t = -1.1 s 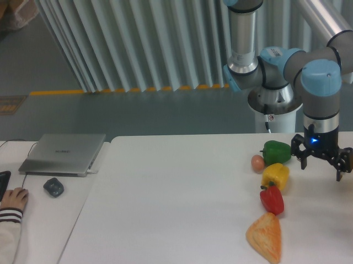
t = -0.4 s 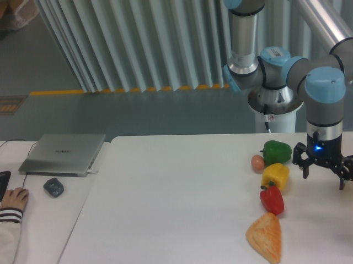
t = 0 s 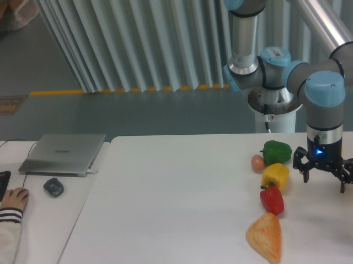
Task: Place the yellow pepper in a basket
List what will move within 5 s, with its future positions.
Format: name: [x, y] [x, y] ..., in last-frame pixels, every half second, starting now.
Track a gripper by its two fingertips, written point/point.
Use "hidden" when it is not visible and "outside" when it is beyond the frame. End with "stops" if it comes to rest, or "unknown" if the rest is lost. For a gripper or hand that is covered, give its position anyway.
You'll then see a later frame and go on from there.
yellow bell pepper: [276, 177] [276, 177] [276, 177] [276, 177] [275, 177] [274, 177] [274, 178] [273, 177] [277, 176] [280, 175] [302, 170]
gripper: [345, 190]/[309, 181] [339, 196]/[304, 187] [314, 189]/[284, 180] [283, 183]/[257, 171] [287, 176]/[262, 165] [290, 177]/[265, 166] [285, 179]/[261, 167] [286, 180]/[263, 169] [282, 180]/[269, 174] [286, 175]/[277, 171] [311, 170]/[300, 166]

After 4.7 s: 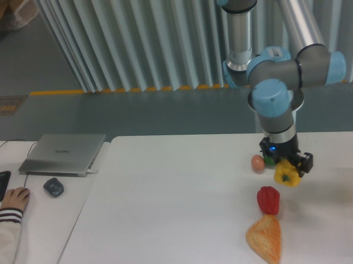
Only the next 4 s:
yellow bell pepper: [287, 173] [309, 168] [341, 161] hidden hidden hidden hidden hidden hidden
gripper: [297, 173]/[287, 168] [319, 170]/[308, 165] outside/[346, 155] outside outside outside outside outside outside/[326, 157]

